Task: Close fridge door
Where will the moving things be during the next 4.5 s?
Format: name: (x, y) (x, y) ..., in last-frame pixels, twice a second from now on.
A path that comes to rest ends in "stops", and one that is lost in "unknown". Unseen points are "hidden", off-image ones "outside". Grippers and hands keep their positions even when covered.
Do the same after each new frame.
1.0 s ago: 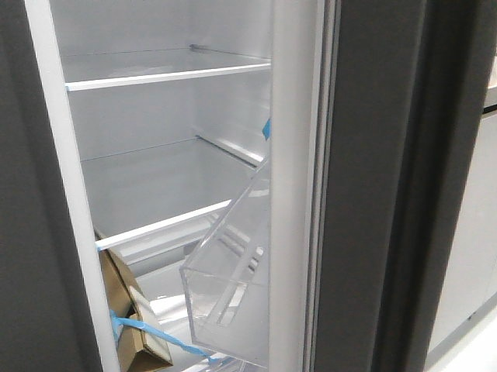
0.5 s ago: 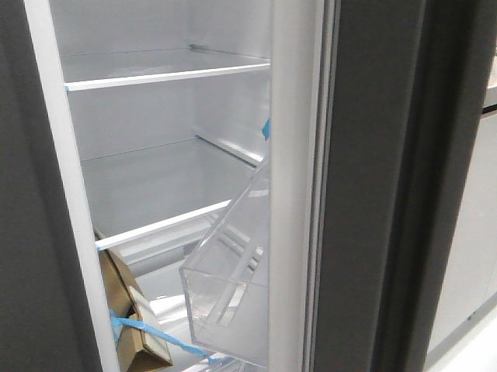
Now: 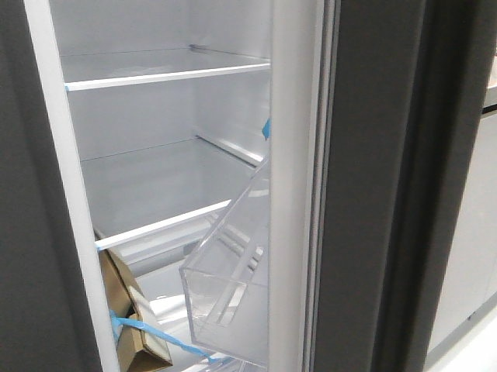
dark gray fridge door: (373, 186) (283, 186) (241, 186) (228, 186) stops

